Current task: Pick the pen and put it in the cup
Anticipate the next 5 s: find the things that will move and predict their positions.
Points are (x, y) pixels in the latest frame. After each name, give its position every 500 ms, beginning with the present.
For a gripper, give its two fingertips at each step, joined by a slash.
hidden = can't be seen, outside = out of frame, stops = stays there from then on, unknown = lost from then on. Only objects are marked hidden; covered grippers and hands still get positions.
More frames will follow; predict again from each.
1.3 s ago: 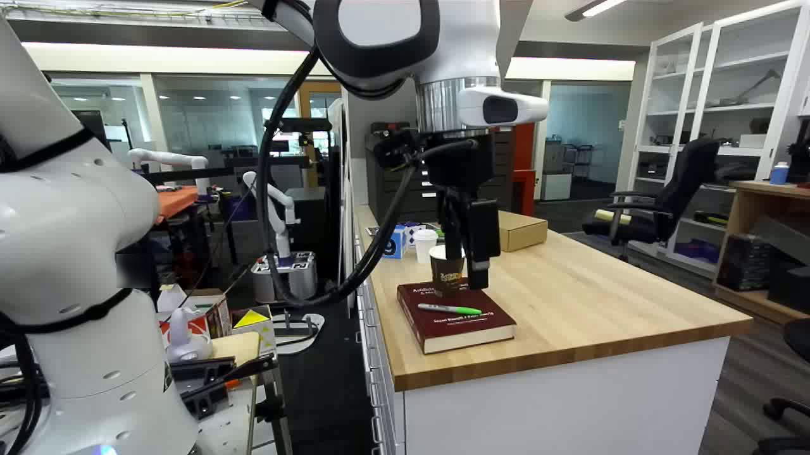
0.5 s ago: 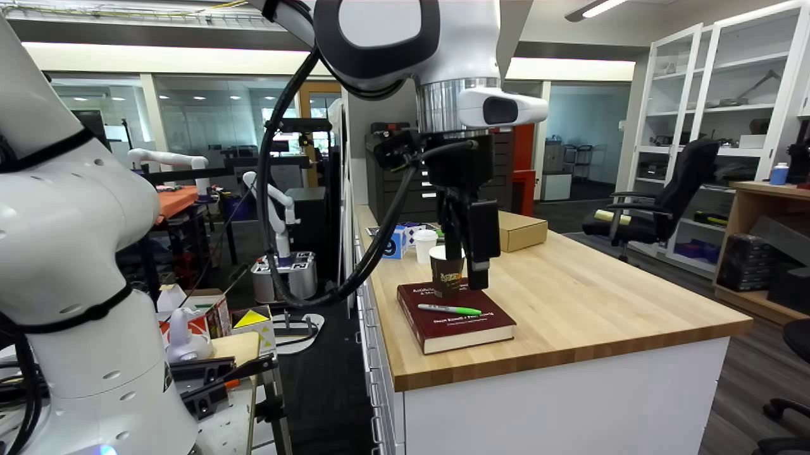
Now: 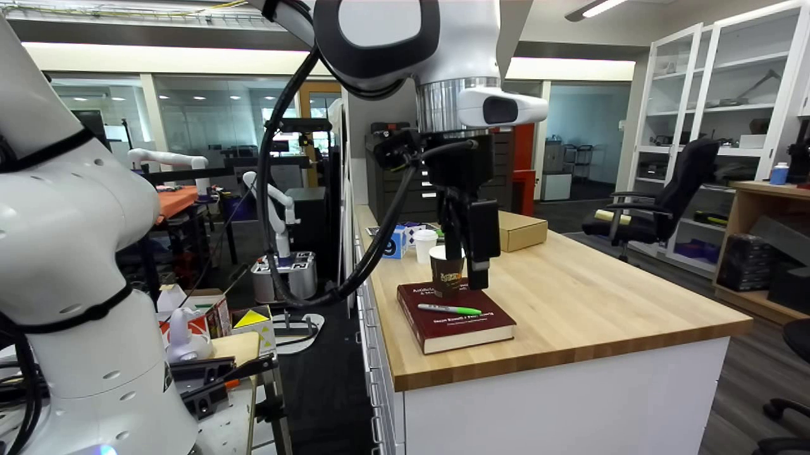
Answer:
gripper: (478, 287)/(455, 261) (478, 287)/(455, 260) (472, 281)/(455, 255) (460, 276)/(452, 253) (465, 275)/(463, 254) (468, 275)/(464, 255) (466, 276)/(463, 256) (451, 287)/(454, 268) (449, 297)/(455, 280) (464, 302)/(468, 286) (464, 311)/(467, 295)

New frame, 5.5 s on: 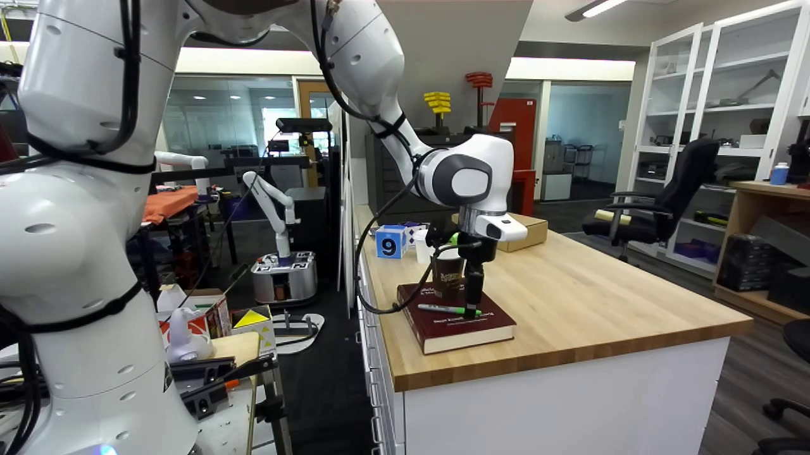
gripper: (470, 318)/(469, 299) (473, 320)/(470, 299) (469, 324)/(466, 305) (470, 315)/(469, 306) (467, 316)/(466, 309) (469, 317)/(465, 299) (464, 311)/(452, 291) (458, 314)/(445, 294) (453, 315)/(446, 295) (459, 322)/(454, 302) (468, 325)/(462, 305)

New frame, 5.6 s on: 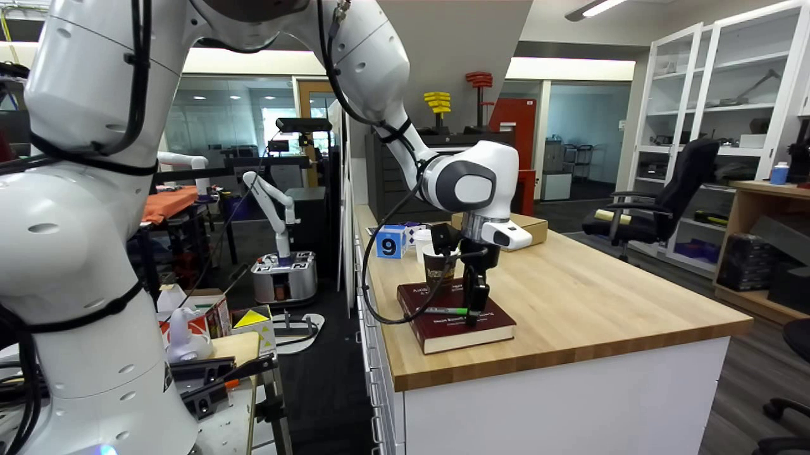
green and grey pen: (448, 310) (451, 310) (453, 310) (478, 282) (491, 247) (487, 230) (479, 222) (471, 215) (461, 223) (447, 239) (443, 262)
gripper: (471, 324)/(467, 311) (469, 317)/(469, 314) (474, 315)/(473, 312) (504, 283)/(503, 280) (518, 237)/(516, 235) (509, 221)/(508, 221) (501, 210)/(500, 209) (487, 204)/(486, 204) (478, 212)/(478, 211) (459, 228)/(459, 227) (454, 226)/(454, 224)

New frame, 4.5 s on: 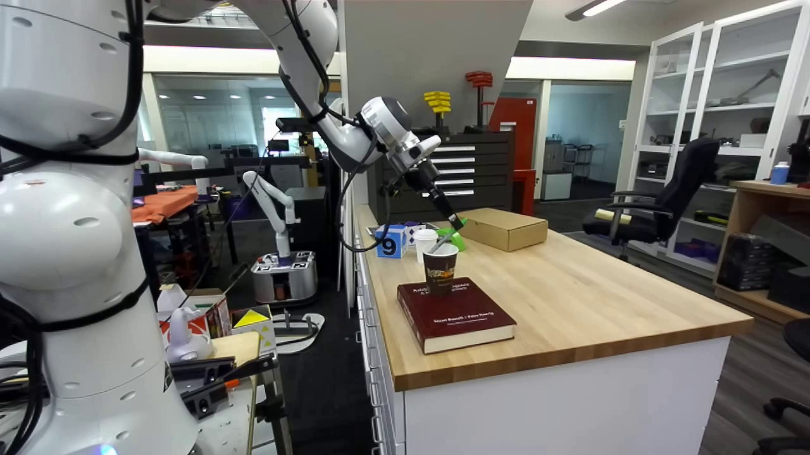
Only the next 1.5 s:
green and grey pen: (447, 238) (443, 260) (442, 268) (442, 268)

